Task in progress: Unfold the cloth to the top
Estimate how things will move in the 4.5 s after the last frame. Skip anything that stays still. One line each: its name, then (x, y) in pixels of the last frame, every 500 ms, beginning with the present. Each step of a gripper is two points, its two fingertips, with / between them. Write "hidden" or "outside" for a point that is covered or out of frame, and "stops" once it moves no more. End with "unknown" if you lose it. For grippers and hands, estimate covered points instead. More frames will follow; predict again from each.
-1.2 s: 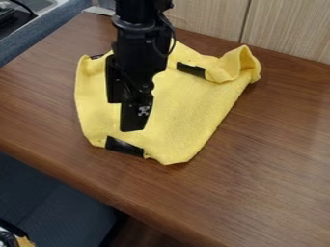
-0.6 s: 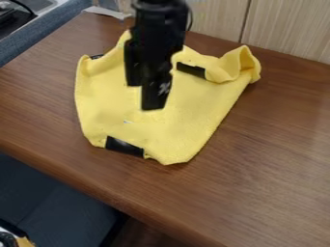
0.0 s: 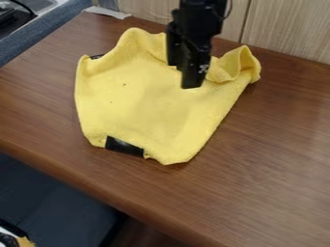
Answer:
yellow cloth with black tape: (157, 93) (157, 93) (157, 92) (156, 93) (155, 95) (171, 90) (177, 91) (177, 93) (176, 93) (178, 90)
black robot gripper: (174, 65)/(191, 88) (196, 63)/(210, 83) (202, 71)/(209, 80) (205, 70)/(210, 75) (206, 63)/(210, 68) (232, 37)/(237, 41) (245, 47)/(250, 51) (241, 57)/(250, 65) (237, 53)/(254, 68) (234, 36)/(253, 53)

